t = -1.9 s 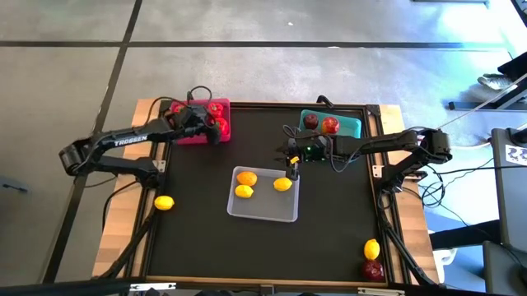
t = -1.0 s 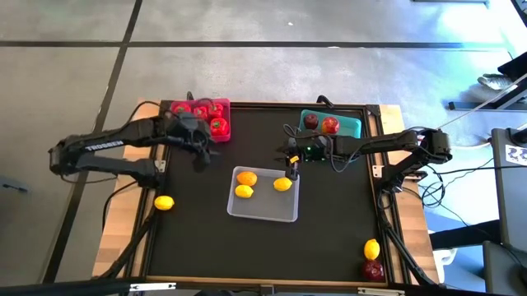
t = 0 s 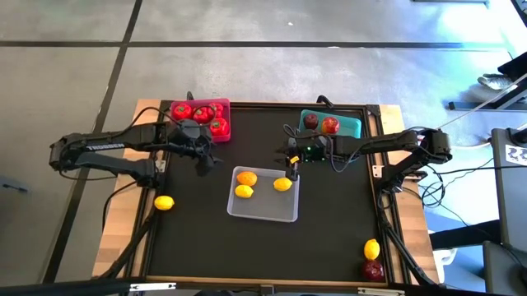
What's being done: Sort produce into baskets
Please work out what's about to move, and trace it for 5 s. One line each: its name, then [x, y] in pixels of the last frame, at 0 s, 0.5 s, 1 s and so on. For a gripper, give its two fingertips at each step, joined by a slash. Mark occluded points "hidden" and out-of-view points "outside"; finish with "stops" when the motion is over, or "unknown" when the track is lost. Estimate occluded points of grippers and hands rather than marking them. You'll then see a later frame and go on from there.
yellow lemon: [164, 202] [164, 202] [164, 202] [164, 202] [164, 202] [164, 202] [163, 202] hidden hidden [241, 185] [260, 183]
left gripper: [222, 161]/[218, 146] [218, 179]/[217, 164] [211, 196]/[214, 180] [198, 205]/[206, 189] [179, 213]/[187, 197] [167, 212]/[172, 196] [163, 210]/[167, 196] [169, 206]/[174, 193] [191, 201]/[197, 188] [232, 193]/[236, 180] [259, 190]/[263, 176]
right gripper: [275, 160]/[275, 150] [275, 160]/[275, 150] [275, 160]/[275, 150] [275, 160]/[275, 150] [275, 160]/[275, 150] [275, 160]/[275, 150] [275, 160]/[275, 150] [275, 163]/[275, 153] [278, 172]/[277, 163] [292, 187]/[290, 177] [304, 189]/[302, 178]

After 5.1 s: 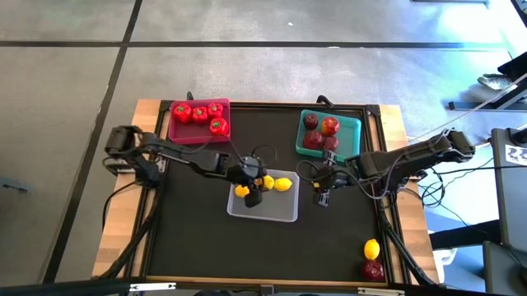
left gripper: [263, 189]/[268, 176] [263, 191]/[268, 178] [263, 194]/[268, 174] [252, 189]/[259, 170] stops
right gripper: [306, 188]/[304, 178] [310, 188]/[306, 178] [309, 188]/[306, 178] [310, 191]/[307, 179] [328, 209]/[324, 192] [337, 223]/[332, 207] [346, 237]/[340, 222] [366, 250]/[355, 237] [379, 255]/[364, 245] [379, 254]/[366, 245] [359, 241]/[348, 232]

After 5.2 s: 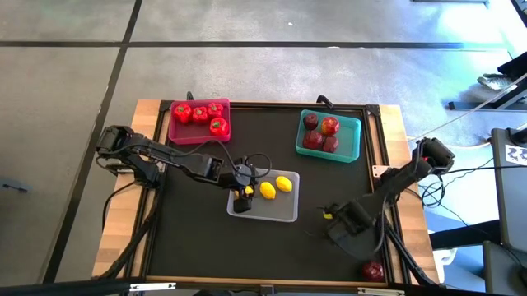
right gripper: [345, 233]/[336, 223] [317, 219]/[311, 208] [290, 205]/[286, 192] [284, 204]/[281, 191] [287, 206]/[283, 191] [302, 211]/[296, 193] [344, 238]/[332, 223] [385, 259]/[366, 249] [385, 267]/[365, 258] [383, 273]/[364, 263] [382, 274]/[364, 264]

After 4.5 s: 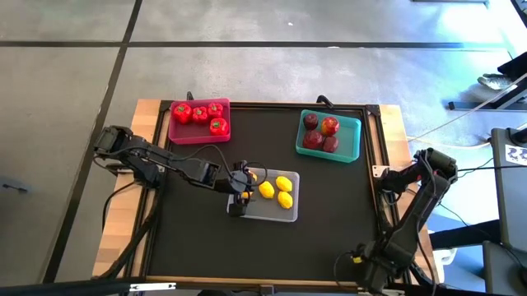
left gripper: [246, 196]/[252, 178] [246, 196]/[252, 178] [246, 196]/[252, 178] [244, 195]/[250, 177] [241, 193]/[246, 175] [239, 190]/[244, 172] [238, 187]/[242, 169] [237, 184]/[241, 166] [240, 181]/[243, 163] [241, 180]/[244, 162] [245, 175]/[247, 157]
right gripper: [383, 273]/[364, 263] [382, 274]/[364, 264] [380, 275]/[364, 264] [364, 257]/[350, 245] [337, 226]/[327, 212] [330, 198]/[325, 183] [336, 172]/[336, 157] [342, 146]/[347, 131] [343, 136]/[352, 121] [342, 136]/[352, 118] [333, 119]/[344, 103]

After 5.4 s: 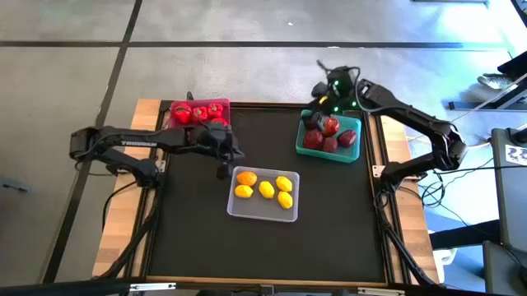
left gripper: [245, 157]/[244, 154] [221, 146]/[221, 143] [212, 153]/[212, 150] stops
right gripper: [304, 118]/[313, 103] [291, 132]/[293, 127] [300, 145]/[301, 141] [323, 157]/[324, 154] [327, 159]/[327, 157] [329, 163]/[329, 160] stops

